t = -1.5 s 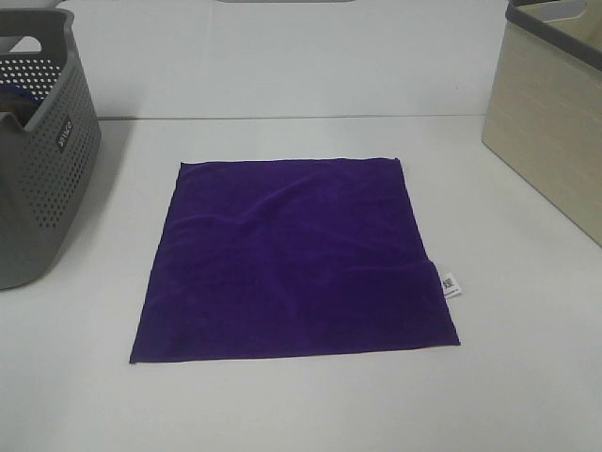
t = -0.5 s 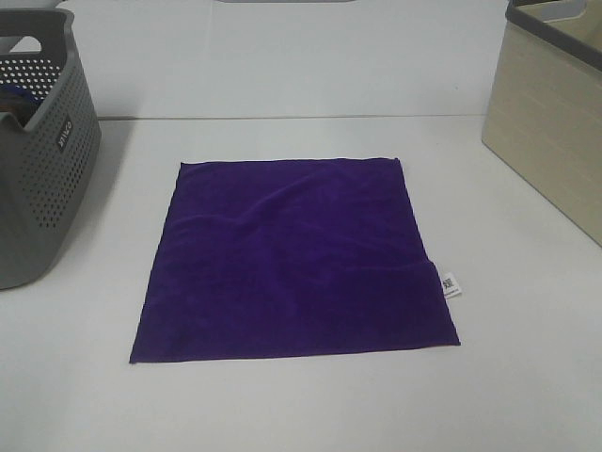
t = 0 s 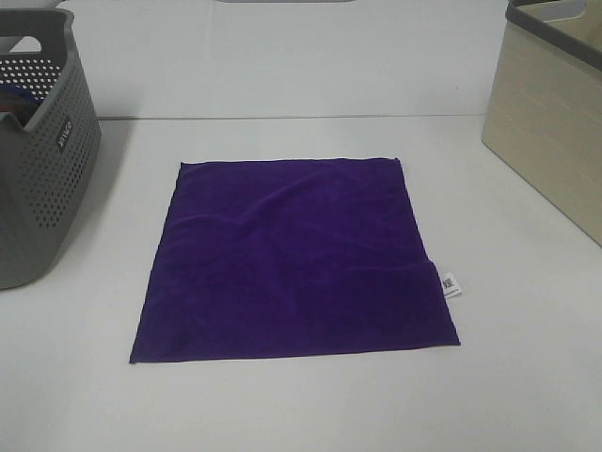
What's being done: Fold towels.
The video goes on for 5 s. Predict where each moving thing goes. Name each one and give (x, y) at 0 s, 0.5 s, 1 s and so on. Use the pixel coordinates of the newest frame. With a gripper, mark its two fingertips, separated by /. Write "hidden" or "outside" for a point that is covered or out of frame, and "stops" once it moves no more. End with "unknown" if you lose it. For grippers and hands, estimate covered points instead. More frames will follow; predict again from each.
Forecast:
left gripper: outside outside outside outside outside outside (62, 265)/(16, 293) (141, 306)/(72, 325) (175, 312)/(103, 326) (186, 306)/(115, 326) (192, 307)/(124, 329)
right gripper: outside outside outside outside outside outside (474, 232)/(537, 243) (435, 276)/(489, 290) (435, 291)/(490, 303) (432, 290)/(483, 306) (419, 289)/(465, 311)

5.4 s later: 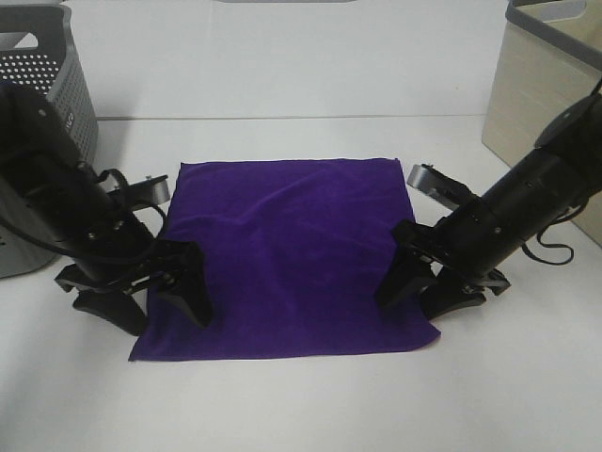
purple towel: (287, 263) (300, 259) (298, 266) (295, 208) (294, 187) (294, 185) (293, 192) (293, 192) (293, 192) (298, 192) (305, 194)
left gripper: (206, 322)/(140, 331) (226, 334)/(215, 337) (212, 340)/(204, 343) (206, 224)/(200, 228) (212, 174)/(205, 177) (219, 163)/(213, 166) (223, 182)/(173, 178) (199, 190)/(143, 194) (209, 188)/(160, 205) (235, 194)/(197, 204) (226, 206)/(219, 210)
right gripper: (379, 301)/(425, 314) (398, 315)/(408, 318) (404, 318)/(411, 320) (396, 203)/(402, 206) (381, 148)/(388, 151) (371, 134)/(383, 137) (366, 154)/(410, 155) (390, 151)/(446, 150) (395, 139)/(453, 140) (397, 139)/(454, 140) (401, 139)/(459, 141)

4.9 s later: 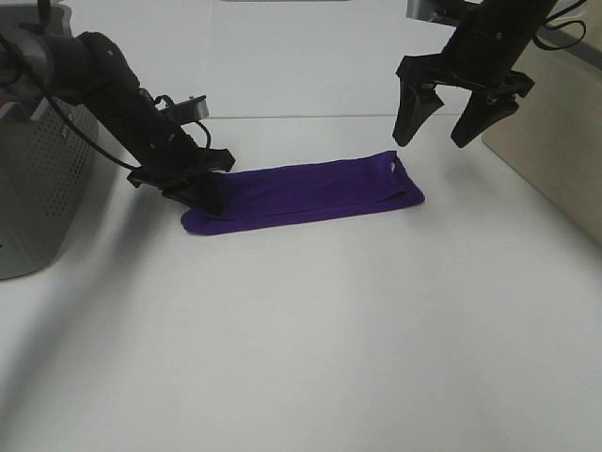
purple towel: (305, 194) (306, 195) (306, 196) (309, 195) (314, 192) stops
left gripper: (221, 207)/(214, 211) (256, 198)/(249, 201) (291, 188)/(284, 191) (327, 174)/(311, 178) (365, 156)/(333, 162) (350, 118)/(307, 122) (238, 60)/(187, 56) outside outside outside outside
right gripper: (400, 143)/(458, 145) (406, 113)/(467, 115) (413, 83)/(476, 85) (415, 69)/(479, 72) (414, 67)/(478, 70) (416, 57)/(480, 61) (392, 57)/(449, 55) (335, 86)/(388, 79) outside outside outside

